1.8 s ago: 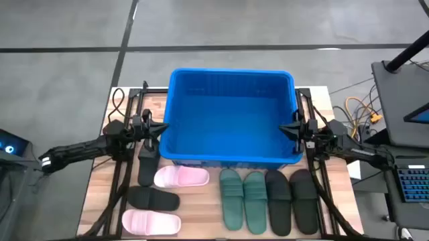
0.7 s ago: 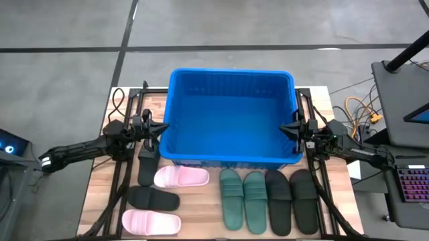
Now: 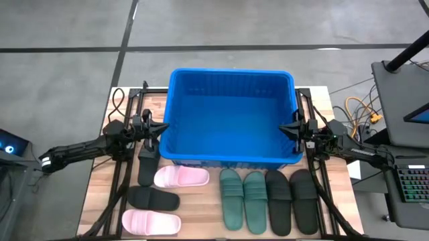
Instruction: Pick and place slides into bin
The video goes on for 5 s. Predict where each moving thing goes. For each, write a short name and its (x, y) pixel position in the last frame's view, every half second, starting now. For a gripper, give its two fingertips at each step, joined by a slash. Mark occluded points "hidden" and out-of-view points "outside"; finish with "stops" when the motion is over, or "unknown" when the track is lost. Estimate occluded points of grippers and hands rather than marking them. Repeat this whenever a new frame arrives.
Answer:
robot's left gripper: (170, 127)/(170, 127) (170, 127)/(170, 127) (170, 127)/(170, 127) (170, 127)/(170, 127) (170, 126)/(170, 126) (169, 126)/(169, 126) (149, 109)/(149, 109) (155, 102)/(152, 107) (151, 97)/(146, 105) (157, 100)/(152, 106) (162, 101)/(157, 106)
robot's right gripper: (278, 127)/(278, 127) (278, 127)/(278, 127) (278, 127)/(278, 127) (278, 127)/(278, 127) (278, 125)/(278, 125) (284, 122)/(284, 122) (296, 110)/(296, 110) (286, 109)/(284, 105) (282, 110)/(279, 104) (281, 122)/(277, 117) (287, 142)/(282, 136)

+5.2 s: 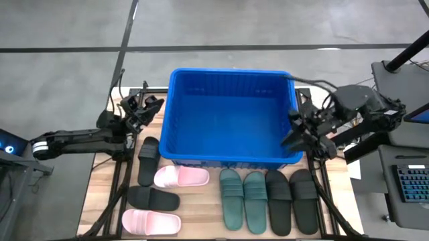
black slide sandal: (279, 202) (279, 202) (279, 202) (279, 202) (279, 202) (279, 202) (279, 202) (279, 202) (279, 202) (278, 202) (280, 212)
robot's left gripper: (162, 101)/(157, 106) (162, 101)/(157, 106) (167, 102)/(162, 107) (167, 99)/(162, 104) (174, 101)/(169, 105) (178, 105)/(173, 109) (177, 106)/(172, 110) stops
robot's right gripper: (284, 151)/(280, 147) (270, 167)/(267, 162) (277, 176)/(277, 171) (279, 185)/(277, 179) (275, 205)/(273, 195) (278, 213)/(276, 202) (275, 211)/(274, 202) (274, 203)/(275, 197) (274, 198)/(275, 195) (277, 197)/(277, 197) (283, 199)/(283, 199)

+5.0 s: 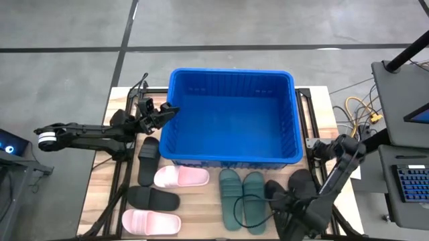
black slide sandal: (280, 212) (267, 215) (259, 206) (256, 178) (255, 147) (256, 122) (259, 106) (265, 109) (267, 112) stops
robot's left gripper: (178, 109)/(173, 113) (178, 108)/(172, 112) (178, 108)/(172, 112) (178, 108)/(172, 112) (174, 107)/(168, 112) (163, 100)/(160, 107) (162, 99)/(158, 107) (165, 97)/(162, 104) stops
robot's right gripper: (283, 199)/(283, 199) (268, 202)/(268, 202) (264, 191)/(264, 191) (263, 161)/(263, 161) (263, 133)/(263, 133) (263, 101)/(263, 101) (263, 92)/(263, 92) (273, 96)/(273, 96) (266, 102)/(266, 102) (263, 101)/(263, 101) (263, 105)/(263, 105)

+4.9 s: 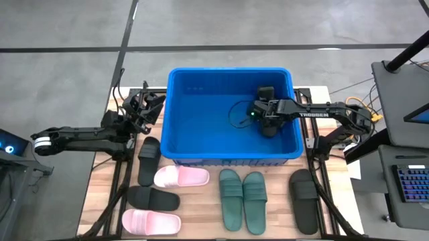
robot's left gripper: (163, 97)/(161, 104) (164, 97)/(161, 104) (164, 97)/(161, 104) (164, 97)/(161, 104) (165, 98)/(162, 105) (165, 99)/(162, 106) (165, 99)/(162, 107) (166, 100)/(163, 107) (168, 100)/(165, 107) (171, 100)/(168, 107) (175, 99)/(172, 104)
robot's right gripper: (263, 102)/(263, 102) (265, 106)/(265, 106) (263, 106)/(263, 106) (264, 106)/(264, 105) (264, 110)/(264, 106) (264, 113)/(265, 106) (260, 102)/(264, 95) (253, 112)/(255, 104) (268, 138)/(268, 132) (283, 153)/(284, 147) (295, 172)/(297, 165)

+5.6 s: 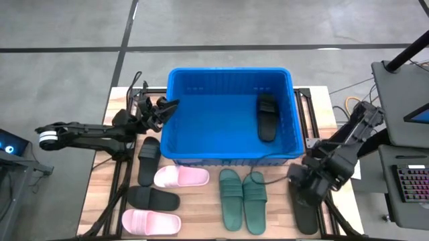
black slide sandal: (305, 201) (305, 201) (304, 201) (302, 199) (301, 200) (290, 194) (276, 187) (262, 180) (253, 146) (251, 114) (245, 104)
robot's right gripper: (295, 193)/(296, 186) (308, 207)/(308, 196) (304, 204)/(305, 193) (306, 194)/(308, 188) (307, 192)/(307, 192) (302, 199)/(302, 199) (287, 199)/(287, 199) (267, 170)/(267, 170) (259, 131)/(259, 131) (257, 103)/(257, 103) (248, 93)/(248, 93)

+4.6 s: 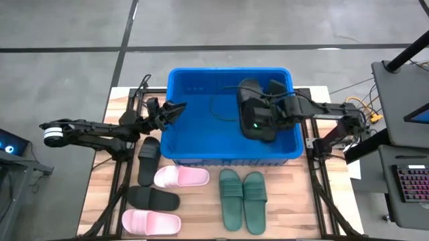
black slide sandal: (251, 108) (243, 103) (243, 109) (243, 112) (245, 115) (247, 117) (247, 112) (246, 112) (245, 113) stops
robot's right gripper: (257, 98)/(257, 98) (247, 93)/(247, 93) (247, 99)/(247, 99) (247, 104)/(247, 104) (247, 104)/(247, 104) (250, 108)/(250, 108) (249, 103)/(249, 103) (248, 103)/(248, 102) (250, 109)/(250, 104) (245, 110)/(245, 104) (244, 112)/(244, 107)

